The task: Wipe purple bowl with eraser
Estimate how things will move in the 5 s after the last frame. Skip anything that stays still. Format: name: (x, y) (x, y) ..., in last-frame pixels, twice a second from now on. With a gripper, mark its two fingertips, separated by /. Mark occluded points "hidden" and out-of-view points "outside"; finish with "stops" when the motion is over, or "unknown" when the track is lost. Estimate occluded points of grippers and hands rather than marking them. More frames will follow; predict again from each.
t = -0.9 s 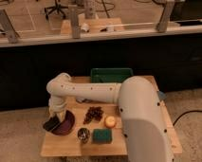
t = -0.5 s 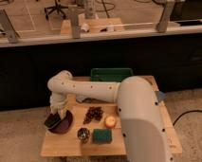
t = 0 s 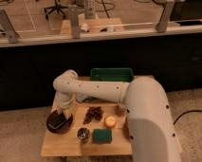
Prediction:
black eraser: (57, 121) (60, 125) (56, 127) (50, 128) (50, 126) (54, 122) (58, 124) (59, 126) (55, 129) (50, 129) (50, 126)
robot's right gripper: (63, 116)/(59, 114) (64, 120)/(60, 117) (61, 123)/(57, 121) (55, 126)/(50, 123) (53, 121)/(49, 119) (58, 118)/(54, 116) (63, 119)/(59, 116) (64, 122)/(60, 119) (61, 125)/(56, 122) (54, 125)/(50, 123) (54, 121)/(49, 119)

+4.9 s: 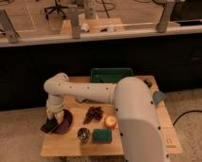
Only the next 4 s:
black eraser: (49, 126) (54, 125) (58, 123) (60, 124) (59, 126) (58, 128) (57, 125) (56, 121) (56, 118)
robot's right gripper: (54, 123)/(49, 120) (54, 118)/(50, 116) (63, 118)/(59, 115) (66, 119)/(62, 116) (66, 121)/(62, 118) (62, 125)/(58, 123) (56, 124)/(52, 122) (57, 119)/(53, 117) (61, 115)/(57, 111)

